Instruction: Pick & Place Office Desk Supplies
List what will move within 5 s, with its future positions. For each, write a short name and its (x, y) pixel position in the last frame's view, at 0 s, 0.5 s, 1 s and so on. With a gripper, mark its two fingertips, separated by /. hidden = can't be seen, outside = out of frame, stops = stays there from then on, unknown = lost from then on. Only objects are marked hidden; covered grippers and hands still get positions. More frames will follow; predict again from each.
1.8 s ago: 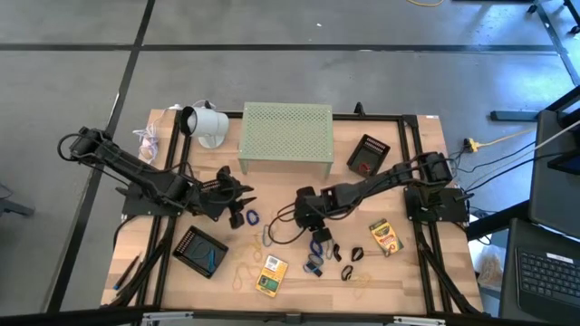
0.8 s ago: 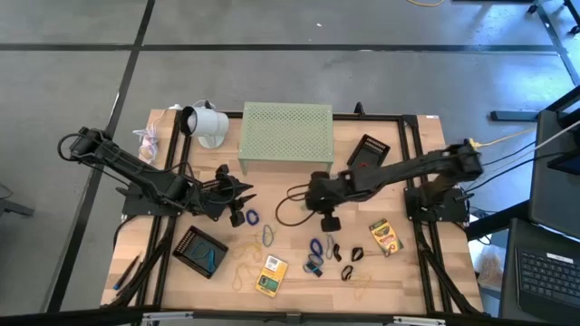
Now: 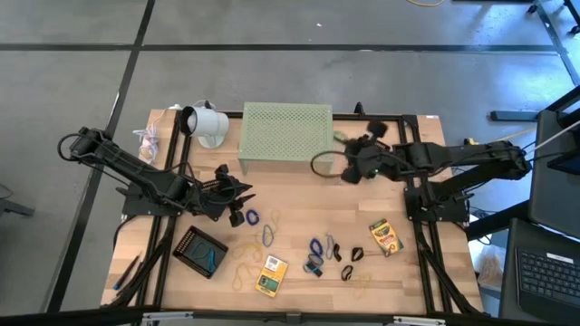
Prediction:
dark blue hair tie: (253, 217) (253, 217) (253, 217) (253, 217) (253, 217) (253, 217) hidden hidden hidden (272, 205) (274, 194)
robot's left gripper: (253, 187)/(255, 194) (253, 188)/(255, 195) (253, 188)/(255, 195) (253, 188)/(255, 195) (254, 202)/(254, 211) (256, 206)/(257, 218) (254, 217)/(254, 228) (252, 218)/(251, 229) (254, 218)/(254, 222) (265, 215)/(265, 216) (278, 190)/(278, 191)
robot's right gripper: (345, 142)/(345, 141) (373, 133)/(373, 132) (375, 149)/(375, 149) (370, 156)/(371, 156) (366, 157)/(374, 154) (364, 158)/(373, 154) (363, 157)/(371, 153) (361, 156)/(370, 152) (361, 156)/(369, 152) (362, 154)/(370, 150) (357, 158)/(365, 152)

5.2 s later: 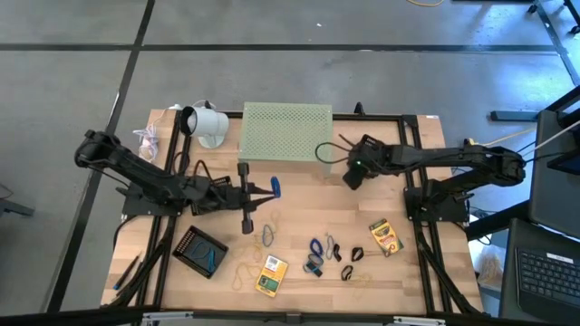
dark blue hair tie: (275, 187) (277, 190) (289, 206) (295, 206) (301, 206) (301, 205) (300, 204) (301, 204) (303, 197) (305, 188) (319, 178)
robot's left gripper: (279, 194)/(279, 195) (280, 198)/(280, 199) (292, 213)/(292, 214) (295, 211)/(294, 212) (304, 214)/(303, 215) (304, 211)/(304, 212) (304, 211)/(304, 212) (304, 212)/(303, 213) (305, 210)/(304, 212) (309, 200)/(306, 211) (303, 174)/(303, 185)
robot's right gripper: (352, 169)/(358, 162) (320, 191)/(320, 186) (310, 195)/(309, 186) (312, 203)/(308, 186) (303, 202)/(299, 186) (302, 206)/(299, 194) (298, 205)/(295, 194) (298, 205)/(295, 195) (296, 202)/(296, 201) (299, 184)/(299, 183) (321, 176)/(321, 175)

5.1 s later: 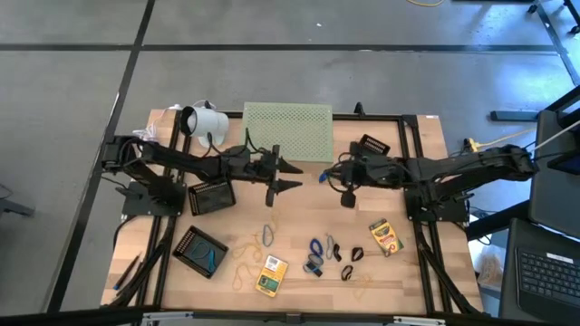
dark blue hair tie: (324, 177) (353, 163) hidden hidden hidden hidden hidden hidden hidden hidden hidden
light blue hair tie: (267, 235) (267, 235) (267, 235) (267, 235) (267, 235) (267, 235) (267, 235) (269, 233) (277, 220) (292, 199) (277, 177)
robot's left gripper: (303, 174)/(302, 184) (302, 183)/(301, 193) (298, 204)/(295, 213) (276, 219)/(273, 228) (267, 230)/(262, 238) (269, 222)/(264, 230) (272, 225)/(268, 232) (270, 228)/(269, 228) (277, 211)/(277, 212) (291, 187)/(291, 187) (271, 167)/(271, 167)
robot's right gripper: (325, 172)/(325, 171) (360, 159)/(360, 158) (365, 155)/(369, 152) (361, 161)/(368, 155) (356, 161)/(364, 155) (354, 160)/(362, 155) (352, 160)/(360, 154) (352, 160)/(360, 154) (352, 160)/(360, 154) (343, 154)/(351, 148) (343, 153)/(350, 147)

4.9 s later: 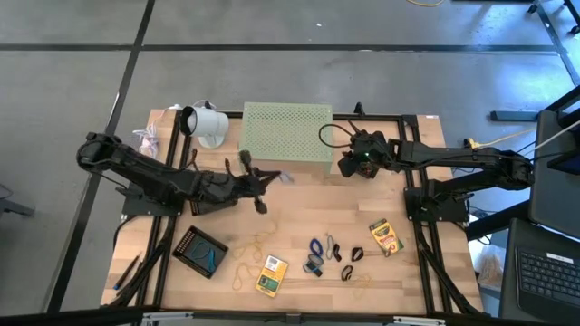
light blue hair tie: (285, 177) (245, 177) hidden hidden (188, 245) (196, 248) stops
robot's left gripper: (280, 171)/(280, 171) (240, 173)/(240, 173) (212, 210)/(213, 210) (194, 237)/(194, 238) (189, 240)/(190, 243) (225, 226)/(225, 231) (242, 209)/(243, 217) (264, 209)/(266, 220) (273, 219)/(273, 228) (273, 227)/(273, 238) (270, 231)/(270, 234)
robot's right gripper: (343, 153)/(350, 147) (342, 152)/(349, 147) (342, 151)/(350, 145) (343, 150)/(350, 144) (342, 150)/(350, 144) (333, 169)/(339, 163) (330, 211)/(332, 202) (325, 216)/(327, 206) (325, 215)/(326, 206) (321, 212)/(323, 203) (318, 204)/(321, 195)

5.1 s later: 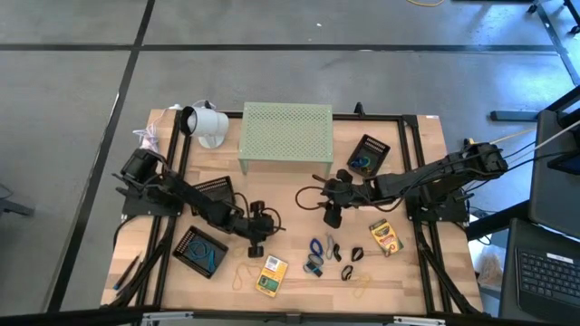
yellow rubber band: hidden hidden hidden hidden hidden (276, 209) (271, 221) (251, 243) (217, 252) (210, 244) (211, 244)
robot's left gripper: (270, 232)/(270, 234) (271, 234)/(271, 241) (272, 236)/(272, 236) (277, 235)/(277, 236) (282, 225)/(282, 225) (280, 203)/(280, 203) (277, 216)/(277, 216) (253, 247)/(253, 247) (206, 261)/(206, 261) (202, 244)/(202, 244) (205, 245)/(206, 248)

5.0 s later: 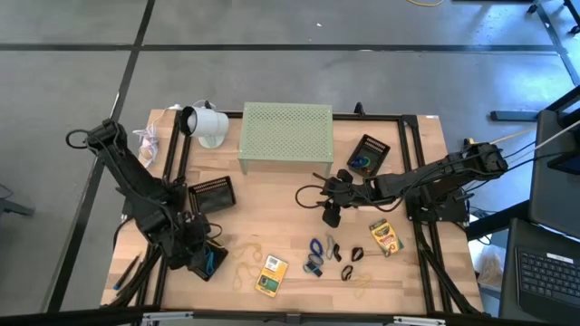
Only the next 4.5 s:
yellow rubber band: (211, 244) hidden hidden hidden hidden hidden hidden (208, 254) stops
robot's left gripper: (205, 245)/(206, 248) (213, 244)/(214, 251) (222, 235)/(223, 245) (211, 244)/(212, 254) (208, 240)/(209, 251) (207, 242)/(207, 250) (208, 252)/(208, 252) (203, 244)/(203, 245) (193, 250)/(193, 250) (192, 246)/(194, 250)

